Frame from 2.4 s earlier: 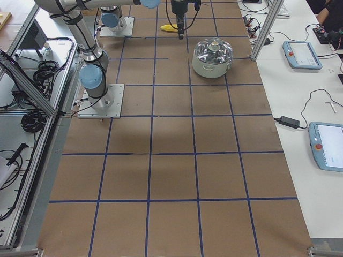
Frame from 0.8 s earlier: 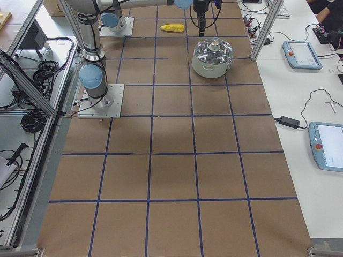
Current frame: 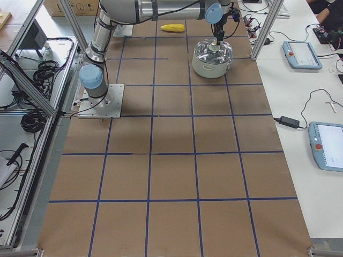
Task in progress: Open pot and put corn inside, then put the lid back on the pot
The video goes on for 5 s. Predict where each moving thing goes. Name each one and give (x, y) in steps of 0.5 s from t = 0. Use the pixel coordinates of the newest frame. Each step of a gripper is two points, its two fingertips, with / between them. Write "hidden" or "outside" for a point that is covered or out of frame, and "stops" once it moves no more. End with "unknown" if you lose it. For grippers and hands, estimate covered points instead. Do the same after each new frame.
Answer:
glass pot lid: (213, 50) (213, 50) (213, 50) (213, 50) (213, 50) (216, 47) (219, 44) (221, 41) (213, 40) (203, 39) (193, 39)
yellow corn cob: (173, 28) (173, 28) (173, 28) (173, 28) (173, 28) (173, 28) (173, 28) (173, 28) (176, 26) (179, 24) (186, 24)
robot's left gripper: outside outside outside outside (180, 8)/(181, 15) (177, 21)/(178, 28) (177, 25)/(178, 32) (178, 27)/(178, 33) (178, 29)/(178, 32) (182, 27)/(182, 29) (194, 22)/(194, 24)
robot's right gripper: (215, 37)/(218, 45) (213, 38)/(215, 46) (213, 40)/(215, 47) (212, 41)/(214, 48) (212, 43)/(215, 49) (213, 43)/(215, 48) (215, 40)/(216, 45) (220, 33)/(222, 38) (222, 34)/(223, 39) (208, 31)/(209, 37) (186, 28)/(187, 34)

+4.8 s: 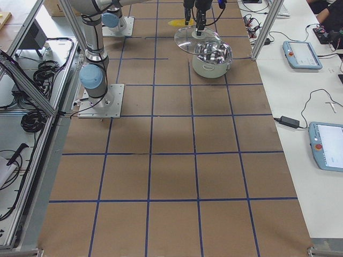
glass pot lid: (197, 39) (186, 38) (175, 37) (174, 38) (176, 39) (177, 39) (180, 39) (190, 39) (200, 39) (207, 40) (211, 44)
yellow corn cob: (181, 22) (194, 27) (207, 31) (212, 38) (213, 50) (213, 58) stops
robot's left gripper: (188, 23)/(189, 25) (204, 24)/(205, 26) (214, 31)/(215, 33) (219, 39)/(220, 41) (219, 43)/(220, 45) (217, 38)/(219, 44) (209, 24)/(211, 31) (191, 4)/(193, 11) outside outside outside
robot's right gripper: (194, 29)/(194, 35) (175, 26)/(175, 32) (171, 27)/(171, 33) (174, 29)/(174, 35) (176, 30)/(176, 35) (176, 30)/(176, 35) (177, 29)/(178, 35) (183, 29)/(184, 35) (198, 29)/(199, 34) (209, 34)/(210, 39) (212, 37)/(214, 42)

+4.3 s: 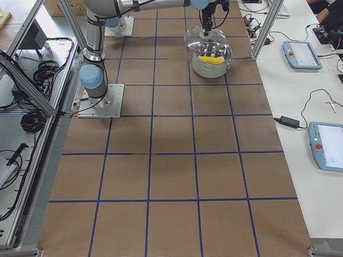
glass pot lid: (205, 39) (209, 42) (213, 46) (214, 48) stops
robot's right gripper: (204, 31)/(206, 36) (211, 36)/(212, 41) (213, 39)/(215, 43) (214, 41)/(216, 45) (214, 42)/(216, 46) (213, 42)/(215, 47) (213, 42)/(215, 47) (212, 42)/(214, 47) (212, 42)/(214, 47) (212, 41)/(215, 47) (214, 39)/(217, 46)

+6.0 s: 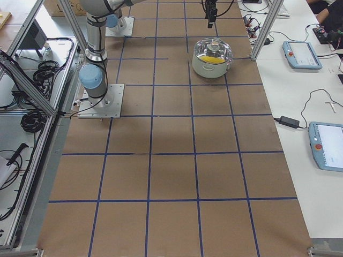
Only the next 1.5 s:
robot's right gripper: (208, 20)/(210, 29) (191, 18)/(192, 26) (181, 22)/(182, 31) (178, 25)/(179, 33)

